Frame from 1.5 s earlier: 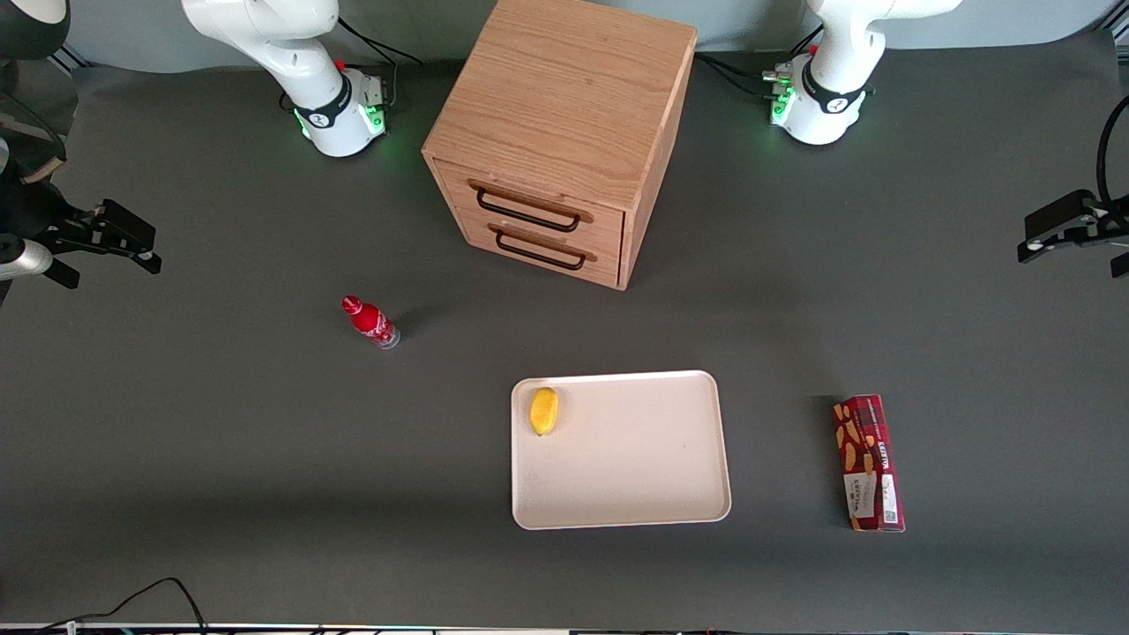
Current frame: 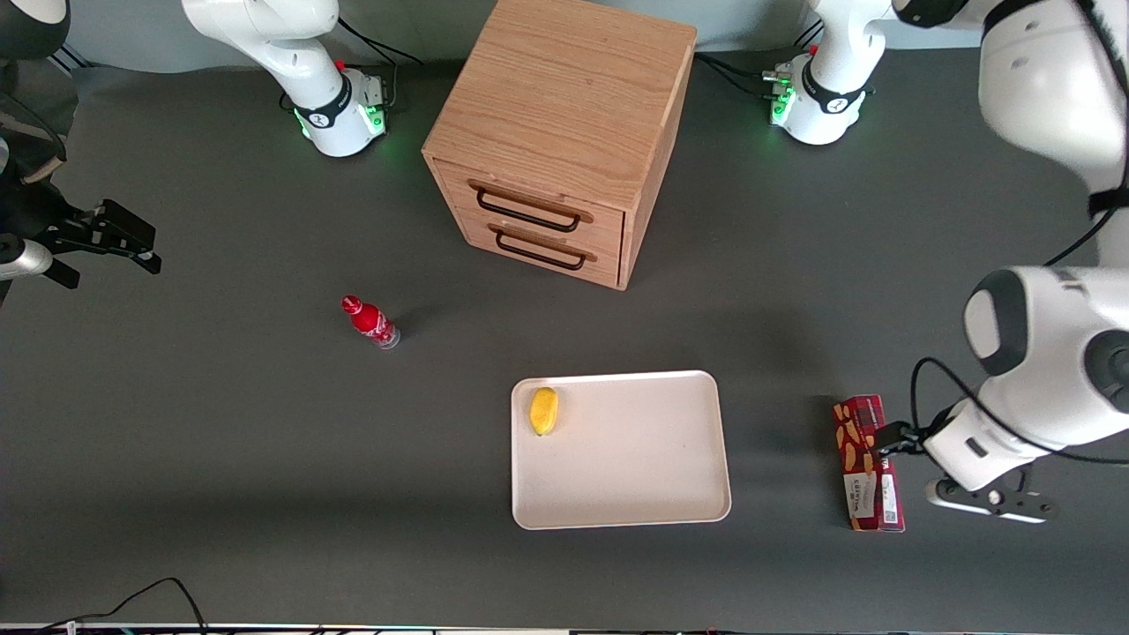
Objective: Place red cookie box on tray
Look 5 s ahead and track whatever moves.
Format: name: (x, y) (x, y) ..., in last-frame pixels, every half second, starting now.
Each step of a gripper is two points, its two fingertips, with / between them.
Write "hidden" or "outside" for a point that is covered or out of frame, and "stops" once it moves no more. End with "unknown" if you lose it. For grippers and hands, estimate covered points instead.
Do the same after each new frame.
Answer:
red cookie box: (868, 462) (867, 462) (866, 462) (859, 466) (882, 385) (761, 410) (681, 430) stops
gripper: (883, 453)/(947, 464) (844, 490)/(900, 496) (846, 495)/(886, 496) (867, 496)/(881, 497) (885, 425)/(901, 424) (707, 427)/(721, 426) (681, 464)/(693, 464) (680, 466)/(692, 466) (671, 473)/(708, 473) (759, 438)/(822, 438) (924, 353)/(997, 362)

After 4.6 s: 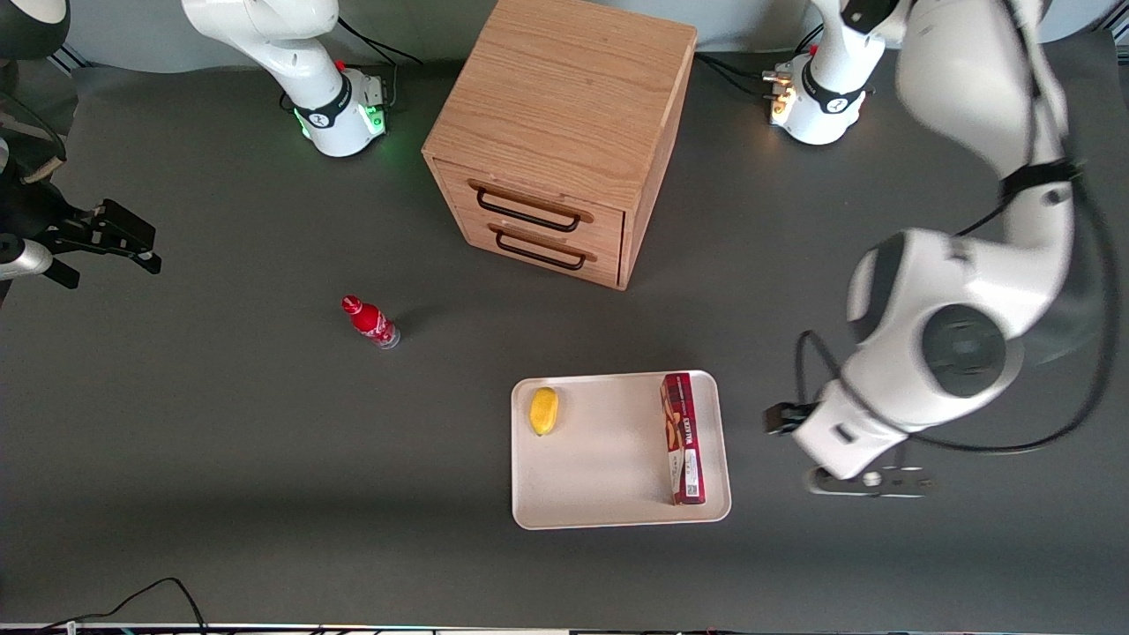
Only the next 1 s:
gripper: (778, 431)/(844, 432) (933, 343)/(1007, 353) (958, 255)/(1036, 266)

